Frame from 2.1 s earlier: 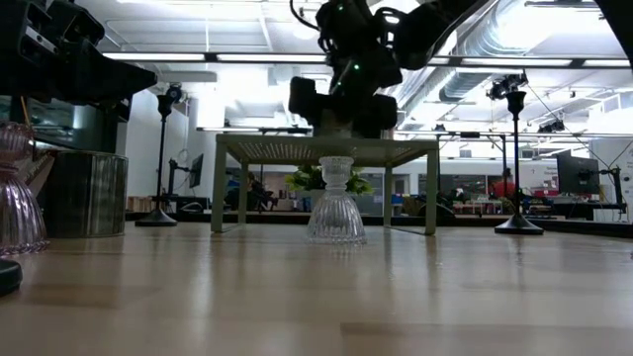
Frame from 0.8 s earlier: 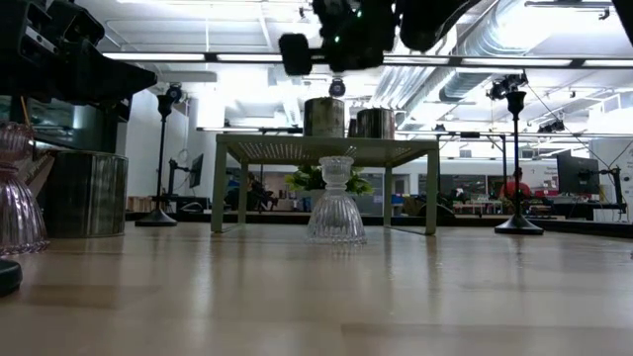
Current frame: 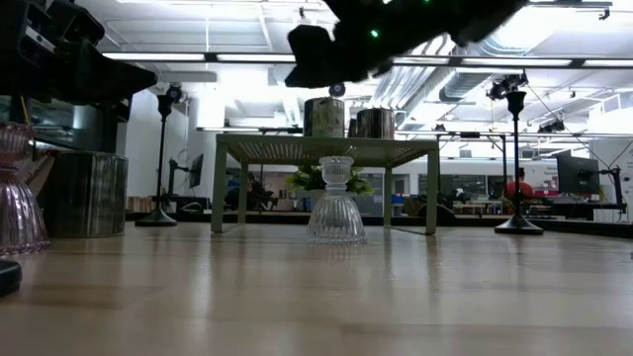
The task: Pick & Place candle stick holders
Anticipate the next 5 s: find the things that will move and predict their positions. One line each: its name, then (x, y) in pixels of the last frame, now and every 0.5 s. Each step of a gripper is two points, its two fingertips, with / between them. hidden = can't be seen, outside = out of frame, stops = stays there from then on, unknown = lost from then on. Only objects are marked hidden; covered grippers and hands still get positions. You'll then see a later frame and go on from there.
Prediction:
robot's right gripper: (289, 80)/(311, 78) (279, 88)/(292, 95) (297, 117)/(299, 118) (312, 124)/(312, 124) (320, 132)/(320, 132) (322, 134)/(322, 134) (322, 131)/(322, 131) (312, 124)/(312, 124) (362, 103)/(362, 103) (396, 117)/(396, 117) (410, 126)/(410, 126)

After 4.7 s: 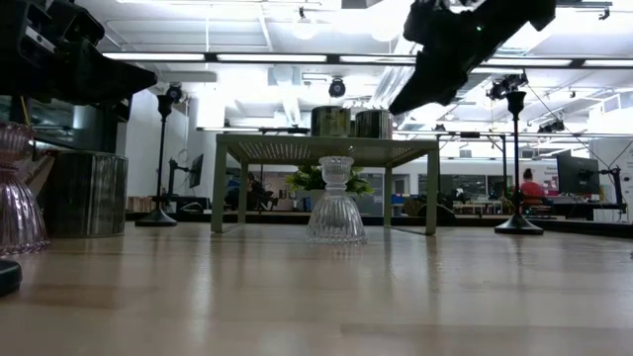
robot's left gripper: (153, 82)/(153, 82) (153, 82)/(153, 82) (153, 82)/(153, 82) (153, 82)/(153, 82) (153, 82)/(153, 82) (153, 82)/(153, 82) (153, 82)/(153, 82) (153, 82)/(153, 82) (149, 74)/(149, 74) (154, 84)/(154, 84) (167, 106)/(165, 94)
robot's right gripper: (390, 111)/(390, 111) (425, 132)/(425, 132) (457, 127)/(457, 127) (479, 124)/(479, 124) (503, 126)/(503, 126) (513, 117)/(513, 117) stops

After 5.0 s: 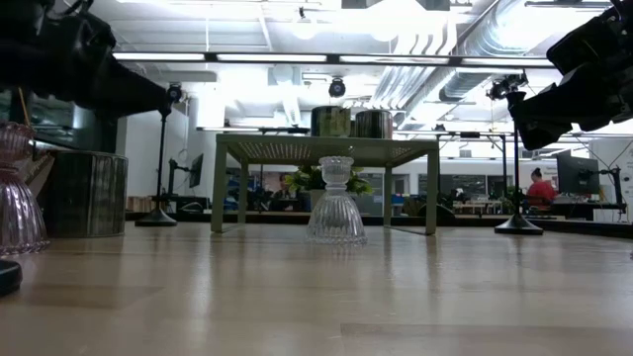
robot's left gripper: (166, 104)/(165, 92) (156, 113)/(164, 89) (81, 122)/(110, 103) (58, 139)/(99, 129) (83, 147)/(117, 135) (104, 147)/(135, 137) (90, 147)/(123, 139) (85, 147)/(119, 139) (72, 158)/(107, 154) (75, 167)/(106, 167) (71, 173)/(103, 175)

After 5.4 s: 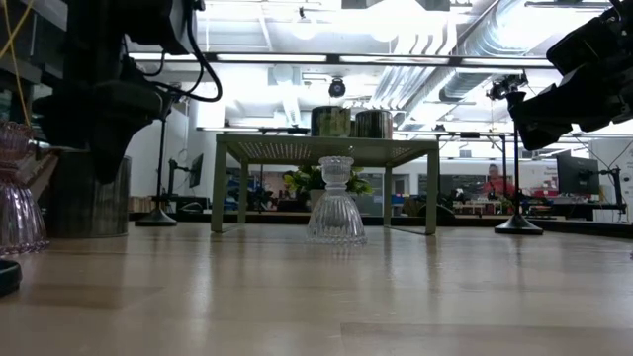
dark candle jar with tag: (88, 194) (89, 194) (113, 136) (165, 101) (213, 109) (261, 117) (272, 120) (278, 121) stops
robot's left gripper: (73, 173)/(102, 175) (71, 169)/(104, 170) (106, 120)/(138, 118) (150, 92)/(178, 85) (204, 89)/(229, 83) (252, 118)/(275, 114) (255, 122)/(281, 118) (263, 127)/(289, 123) (269, 128)/(295, 122) (274, 117)/(300, 112) (258, 90)/(284, 88)

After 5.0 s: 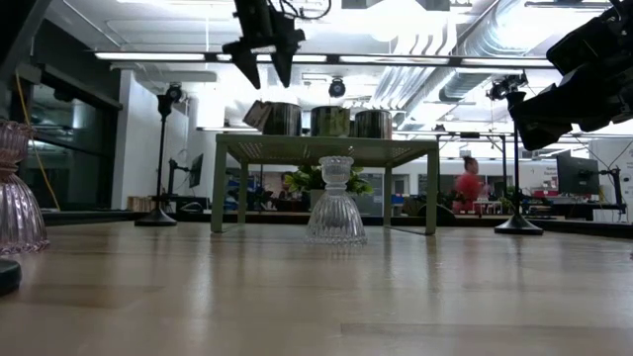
robot's left gripper: (258, 90)/(284, 88) (214, 79)/(243, 82) (160, 86)/(197, 87) (141, 97)/(181, 99) (135, 112)/(174, 115) (138, 139)/(173, 141) (141, 142)/(179, 143) (157, 142)/(188, 143) (162, 139)/(183, 139) (167, 140)/(176, 140) (171, 140)/(172, 140)

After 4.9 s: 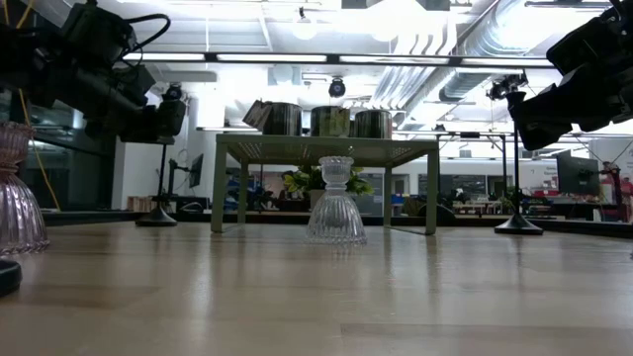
tall black candlestick holder: (162, 162) (171, 150) (182, 119) (200, 94) (219, 81) (238, 68) (257, 72) (260, 79) stops
robot's left gripper: (171, 140)/(173, 140) (173, 135)/(174, 135) (196, 96)/(196, 96) (207, 73)/(207, 73) (223, 55)/(224, 54) (249, 52)/(249, 52) (266, 55)/(266, 54) (266, 63)/(267, 63) (267, 66)/(268, 65) (267, 66)/(268, 65) (265, 65)/(272, 59)

